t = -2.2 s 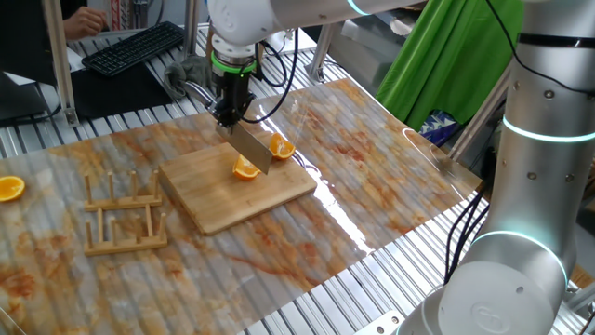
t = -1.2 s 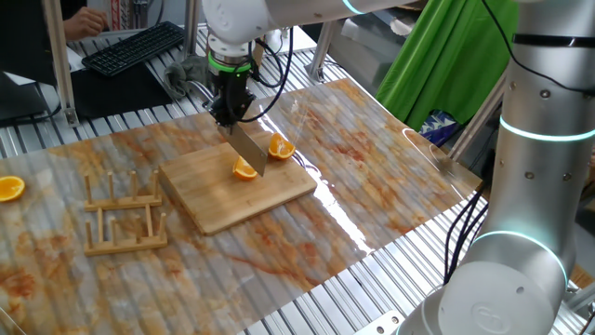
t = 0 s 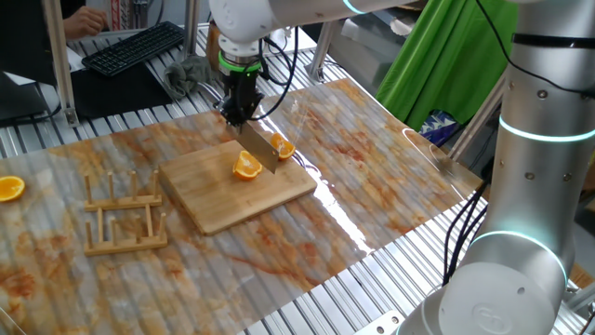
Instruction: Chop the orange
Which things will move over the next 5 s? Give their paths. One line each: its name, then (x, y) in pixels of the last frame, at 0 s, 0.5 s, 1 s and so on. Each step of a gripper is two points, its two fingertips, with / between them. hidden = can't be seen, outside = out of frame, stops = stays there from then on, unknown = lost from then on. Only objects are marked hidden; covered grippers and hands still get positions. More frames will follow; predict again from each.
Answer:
cleaver knife: (246, 136) (247, 141) (249, 146) (249, 148) (249, 150) (248, 151) (248, 152) (248, 153) stops
gripper: (237, 132)/(237, 131) (238, 137)/(239, 136) (240, 142)/(240, 142) (240, 144)/(240, 144) (240, 146)/(240, 146) (239, 147)/(239, 147) (239, 148)/(239, 148) (239, 150)/(239, 150) stops

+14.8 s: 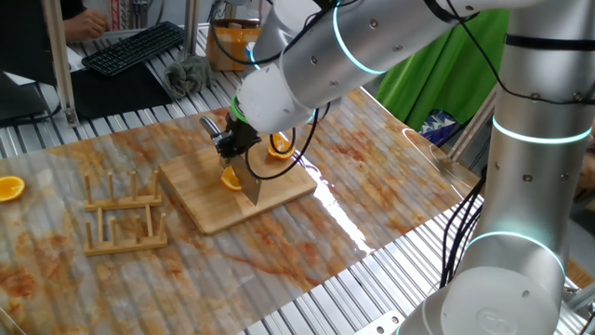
cleaver knife: (237, 167) (237, 167) (237, 168) (236, 169) (234, 169) (233, 168) (231, 167) (229, 167) (232, 174) (231, 174) (225, 168)
orange half: (235, 176) (234, 176) (234, 178) (234, 179) (232, 179) (231, 179) (229, 178) (227, 178) (229, 185) (228, 185) (224, 179)

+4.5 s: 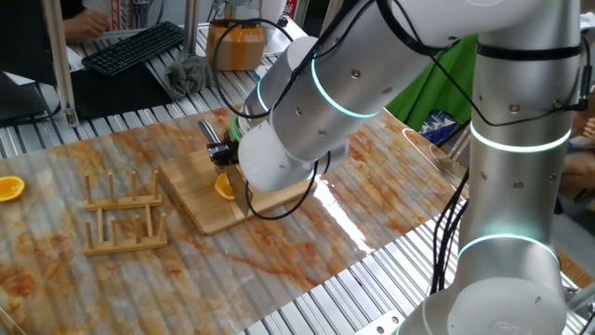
cleaver knife: (231, 174) (225, 168) (226, 172) (224, 172) (220, 170) (211, 163) stops
orange half: (228, 185) (224, 179) (225, 184) (222, 184) (219, 181) (213, 175) stops
gripper: (218, 162)/(219, 162) (215, 156)/(215, 156) (216, 161)/(216, 161) (216, 162)/(216, 162) (211, 154)/(211, 153) (202, 151)/(203, 151) stops

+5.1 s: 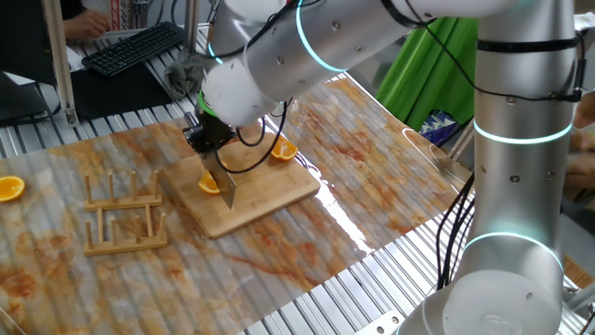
cleaver knife: (214, 166) (215, 167) (217, 171) (219, 174) (219, 178) stops
gripper: (202, 155)/(202, 155) (203, 159)/(204, 159) (206, 160)/(206, 160) (206, 165)/(207, 164) (207, 166)/(207, 166) (205, 166)/(206, 166) (209, 165)/(210, 165) (210, 163)/(210, 163) (211, 161)/(212, 161) (210, 164)/(210, 164) (208, 168)/(208, 168)

